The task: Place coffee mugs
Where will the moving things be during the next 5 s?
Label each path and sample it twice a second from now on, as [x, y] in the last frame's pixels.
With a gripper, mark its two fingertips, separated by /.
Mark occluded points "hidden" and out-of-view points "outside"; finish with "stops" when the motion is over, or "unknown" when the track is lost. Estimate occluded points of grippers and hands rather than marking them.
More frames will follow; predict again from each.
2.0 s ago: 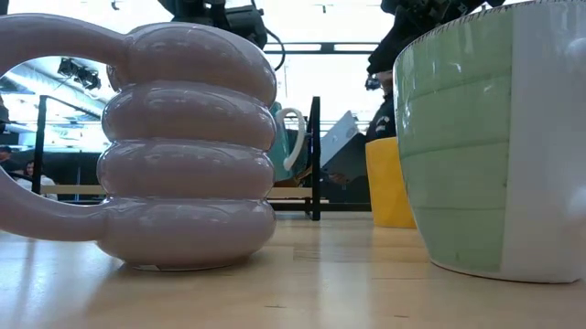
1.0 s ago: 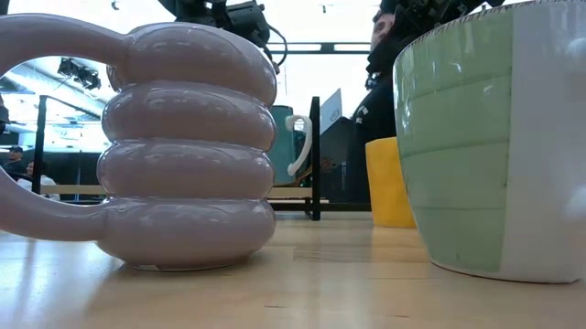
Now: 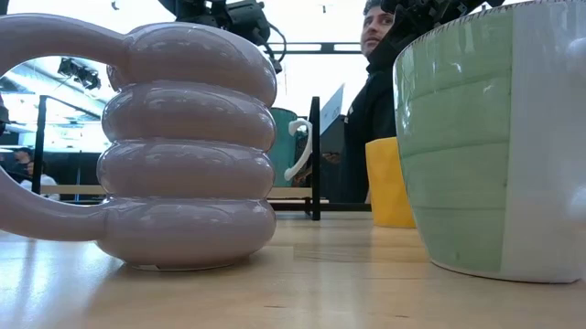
yellow mug: [407, 182] [407, 182] [407, 182] [407, 182] [407, 182] [407, 182] [404, 182] [409, 179] [420, 175] [373, 114] [325, 53]
left gripper: [225, 130]/[236, 127] [221, 129]/[245, 125] [211, 123]/[246, 120] [195, 111]/[234, 110] [175, 98]/[216, 98] [165, 92]/[206, 92] [166, 91]/[207, 91] [167, 91]/[209, 91] [168, 91]/[210, 91] [143, 63]/[179, 63] [117, 35]/[149, 35]
right gripper: [449, 114]/[485, 114] [449, 114]/[485, 114] [448, 114]/[485, 114] [447, 114]/[484, 114] [440, 119]/[478, 119] [429, 141]/[467, 143] [427, 161]/[452, 163] [436, 164]/[451, 166] [449, 160]/[460, 163] [398, 108]/[407, 114] [347, 56]/[355, 65]

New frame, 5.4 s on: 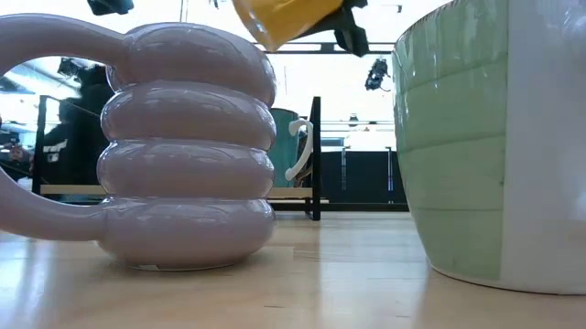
yellow mug: [287, 5] [227, 31] [232, 109] [245, 144] [246, 157] [235, 162] stops
left gripper: [97, 13]/[125, 12] [77, 11]/[103, 12] [73, 10]/[99, 11] [73, 10]/[99, 11] [73, 10]/[99, 11] [73, 10]/[99, 11] [72, 10]/[104, 13] [71, 10]/[111, 15] [76, 19]/[122, 24] [106, 61]/[152, 60] [138, 100]/[182, 96]
right gripper: [306, 15]/[313, 26] [255, 29]/[265, 36] [251, 98]/[262, 102] [257, 130]/[268, 133] [257, 140]/[268, 144] [252, 143]/[270, 147] [266, 100]/[281, 106] [285, 45]/[294, 55] [318, 9]/[326, 21] [405, 46]/[431, 51] [458, 70]/[494, 70]

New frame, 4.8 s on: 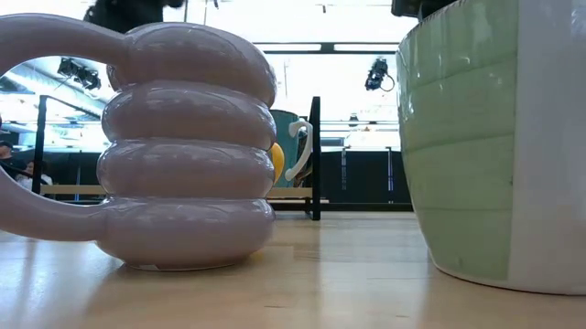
left gripper: [124, 87]/[169, 82] [160, 119]/[201, 117] [169, 137]/[206, 137] [179, 144]/[201, 144] [183, 143]/[196, 143] [183, 139]/[194, 139] [183, 132]/[194, 132] [185, 128]/[196, 128] [188, 126]/[199, 126] stops
right gripper: [458, 69]/[494, 69] [458, 73]/[494, 73] [458, 78]/[494, 78] [458, 82]/[494, 82] [458, 82]/[494, 82] [459, 84]/[496, 84] [461, 86]/[498, 86] [464, 88]/[500, 88] [466, 90]/[502, 90] stops

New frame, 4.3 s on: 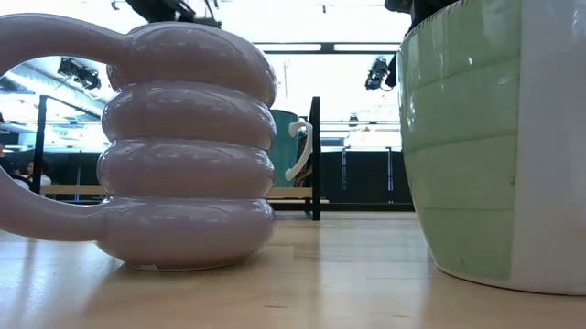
left gripper: [190, 124]/[201, 124] [190, 125]/[201, 125] [190, 126]/[201, 126] [190, 126]/[202, 126] [187, 126]/[207, 126] [182, 125]/[214, 125] [185, 116]/[219, 116] [192, 91]/[227, 91] [151, 0]/[179, 12] outside outside

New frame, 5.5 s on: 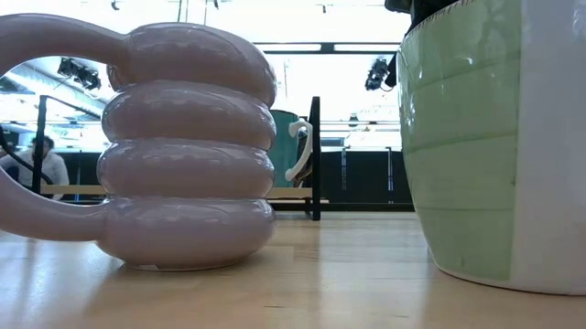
pink mug with white handle: hidden hidden hidden hidden hidden [103, 126] [195, 133] hidden hidden hidden hidden
left gripper: outside outside outside outside outside [103, 90]/[114, 91] [178, 101]/[189, 101] [200, 111]/[211, 111] [195, 116]/[206, 116] stops

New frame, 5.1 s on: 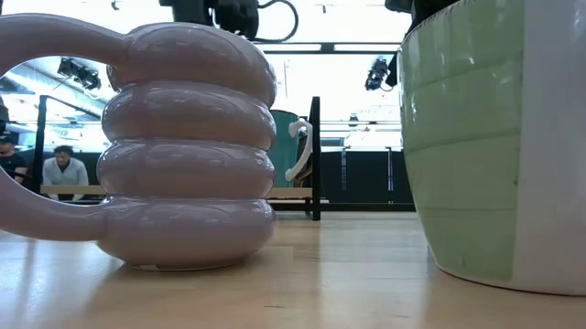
left gripper: [192, 121]/[203, 121] [190, 122]/[201, 122] [190, 126]/[201, 126] [190, 126]/[204, 126] [189, 126]/[206, 126] [188, 122]/[212, 122] [188, 117]/[218, 117] [195, 95]/[228, 99] [213, 46]/[243, 60] [223, 16]/[253, 37] outside
right gripper: [467, 91]/[504, 91] [467, 91]/[504, 91] [467, 91]/[504, 91] [467, 91]/[504, 91] [467, 91]/[504, 91] [467, 91]/[504, 91] [467, 91]/[504, 91] [467, 90]/[504, 90] [467, 88]/[504, 88] [471, 81]/[508, 81] [481, 66]/[518, 66]

